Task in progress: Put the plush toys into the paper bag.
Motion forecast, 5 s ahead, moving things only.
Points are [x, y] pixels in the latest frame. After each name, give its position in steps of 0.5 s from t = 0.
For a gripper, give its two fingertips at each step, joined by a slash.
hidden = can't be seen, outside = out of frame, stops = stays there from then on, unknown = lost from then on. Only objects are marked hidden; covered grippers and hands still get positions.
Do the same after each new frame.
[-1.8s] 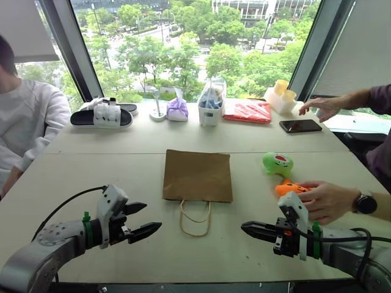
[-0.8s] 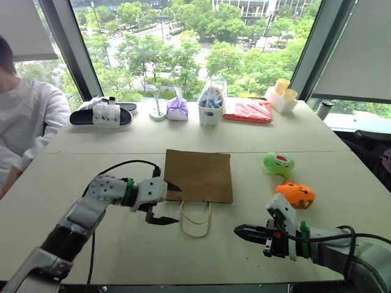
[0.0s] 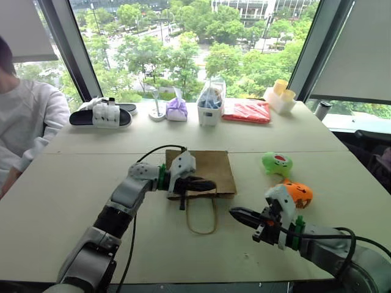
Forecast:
brown paper bag: [200, 175] [207, 176] [199, 183] [191, 187] [191, 188] [193, 188] [196, 187] [196, 187] [194, 185] [192, 183] [198, 186]
orange plush toy: [294, 193] [290, 192] [289, 192] [288, 191] [287, 191] [288, 191] [288, 192] [291, 191] [266, 187] [226, 183] [215, 186]
left gripper: [216, 184]/[216, 186] [229, 165]/[229, 167] [231, 148]/[231, 150] [243, 144]/[243, 147] [243, 145]/[243, 147] [236, 145]/[236, 147] [238, 145]/[238, 146] [238, 144]/[238, 146] [235, 142]/[235, 143] [233, 137]/[233, 139] [237, 135]/[237, 137]
right gripper: [229, 211]/[231, 209] [209, 194]/[211, 192] [192, 188]/[195, 185] [185, 187]/[189, 182] [190, 186]/[196, 179] [210, 183]/[216, 177] [248, 186]/[267, 177] [275, 188]/[294, 180] [256, 187]/[266, 180] [218, 190]/[222, 180] [204, 194]/[207, 183]

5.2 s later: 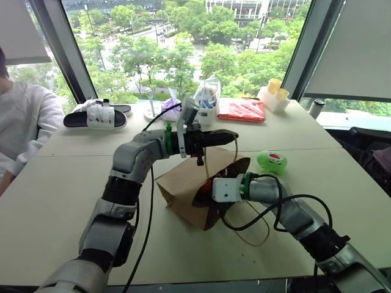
brown paper bag: [201, 186] [202, 184] [235, 169] [231, 172] [226, 176] [220, 173] [215, 177] [214, 177] [212, 175] [204, 176] [200, 175]
orange plush toy: [211, 187] [208, 191] hidden hidden [227, 177] [221, 174] [217, 177] [215, 176] [213, 175] [207, 177] hidden
green plush toy: [272, 162] [272, 162] hidden hidden [272, 162] [270, 163] [274, 153] [289, 127] [252, 158] [228, 168] [224, 168]
left gripper: [238, 134]/[238, 136] [237, 137]/[237, 139] [238, 142]/[238, 143] [236, 138]/[236, 140] [235, 134]/[235, 136] [226, 135]/[226, 137] [230, 132]/[230, 134] [233, 126]/[233, 128] [239, 126]/[239, 127] [252, 131]/[252, 132] [250, 128]/[250, 130]
right gripper: [199, 194]/[202, 183] [226, 169]/[242, 142] [232, 144]/[252, 134] [246, 152]/[269, 141] [261, 160]/[285, 149] [267, 155]/[295, 147] [261, 155]/[283, 145] [283, 131]/[295, 125] [253, 164]/[259, 157] [221, 174]/[226, 165] [222, 184]/[226, 175]

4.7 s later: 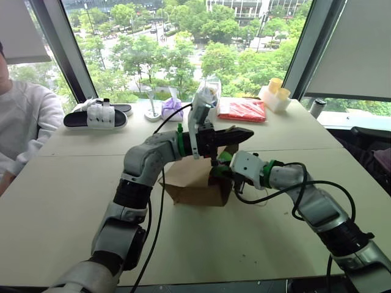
brown paper bag: [201, 175] [200, 175] [199, 175] [200, 175] [201, 174] [203, 173] [215, 174] [220, 184] [215, 181] [207, 177] [207, 177]
green plush toy: [225, 166] [223, 170] [222, 173] [223, 174] [224, 173] [226, 170] [233, 165] [223, 172] [219, 169] [209, 165] [208, 164]
left gripper: [254, 132]/[254, 134] [247, 126]/[247, 128] [240, 121]/[240, 122] [237, 117]/[237, 119] [237, 116]/[237, 118] [237, 113]/[237, 115] [230, 109]/[230, 110] [205, 133]/[205, 135] [186, 146]/[191, 150] [174, 167]/[183, 176] [190, 176]/[202, 190]
right gripper: [215, 173]/[220, 162] [226, 191]/[230, 184] [237, 209]/[240, 205] [239, 212]/[241, 211] [247, 198]/[251, 196] [256, 179]/[260, 178] [263, 148]/[265, 146] [251, 134]/[253, 133] [244, 172]/[250, 167] [240, 198]/[248, 191] [225, 192]/[230, 188]

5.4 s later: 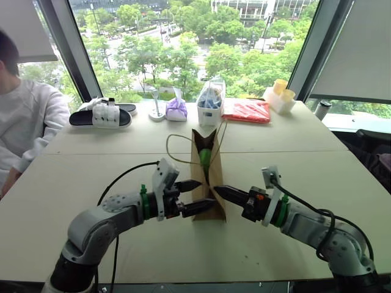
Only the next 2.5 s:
brown paper bag: [208, 176] [223, 177] [239, 177] [244, 175] [230, 176] [230, 179]
green plush toy: [206, 162] [224, 166] [242, 169] hidden hidden hidden
left gripper: [202, 183]/[217, 201] [210, 185]/[220, 197] [216, 184]/[218, 187] [221, 163]/[222, 165] [196, 158]/[198, 163] [187, 161]/[194, 179]
right gripper: [214, 188]/[216, 186] [209, 188]/[211, 186] [214, 189]/[216, 187] [238, 198]/[239, 197] [246, 200]/[248, 198] [254, 203]/[255, 201]

